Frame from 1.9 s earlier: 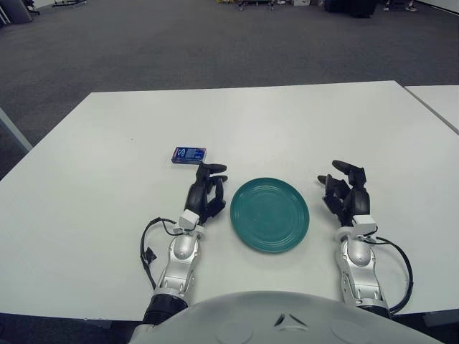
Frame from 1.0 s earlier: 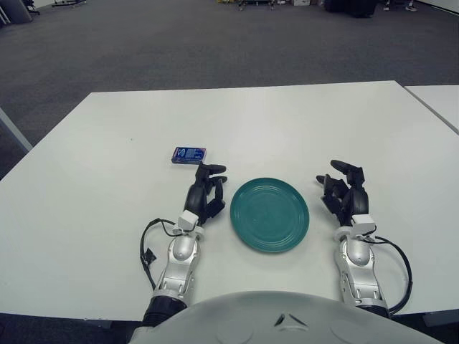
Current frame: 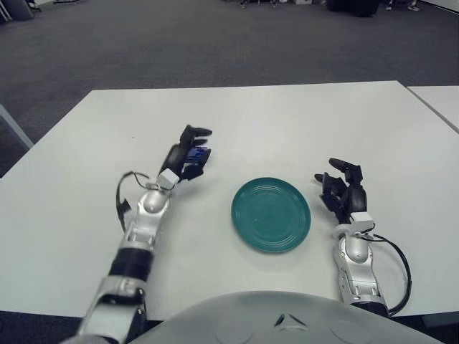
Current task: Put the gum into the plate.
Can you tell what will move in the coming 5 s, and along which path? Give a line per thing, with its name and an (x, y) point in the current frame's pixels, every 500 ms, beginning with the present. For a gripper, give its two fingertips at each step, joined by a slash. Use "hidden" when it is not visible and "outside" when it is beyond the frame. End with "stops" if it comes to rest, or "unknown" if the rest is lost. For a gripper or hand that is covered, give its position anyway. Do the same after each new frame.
blue gum pack: (190, 155) (191, 155) (192, 155) (192, 155) (191, 155) (189, 155) (186, 155) (188, 157) (199, 154) (224, 143) (257, 181)
left gripper: (210, 150)/(212, 133) (208, 147)/(210, 125) (206, 148)/(208, 123) (200, 163)/(203, 137) (192, 172)/(198, 146) (185, 169)/(195, 147) (179, 166)/(191, 147) (181, 168)/(194, 149) (193, 165)/(205, 146) (219, 153)/(233, 132) (248, 190)/(265, 169)
right gripper: (326, 173)/(330, 161) (326, 173)/(330, 161) (327, 174)/(331, 162) (329, 176)/(333, 163) (331, 178)/(334, 165) (331, 178)/(335, 165) (332, 178)/(336, 166) stops

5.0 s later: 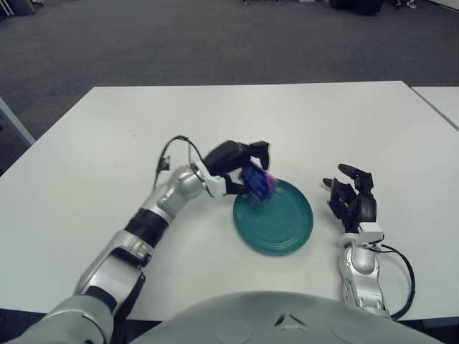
blue gum pack: (257, 181) (274, 203) (274, 214) (278, 214) (282, 210) stops
left gripper: (248, 190)/(265, 169) (262, 206)/(283, 191) (260, 213)/(284, 201) (262, 213)/(287, 200) (267, 217)/(298, 184) (269, 224)/(302, 172) (259, 194)/(270, 143) (221, 160)/(220, 141) (206, 164)/(209, 151) (200, 176)/(208, 163) (200, 178)/(210, 165)

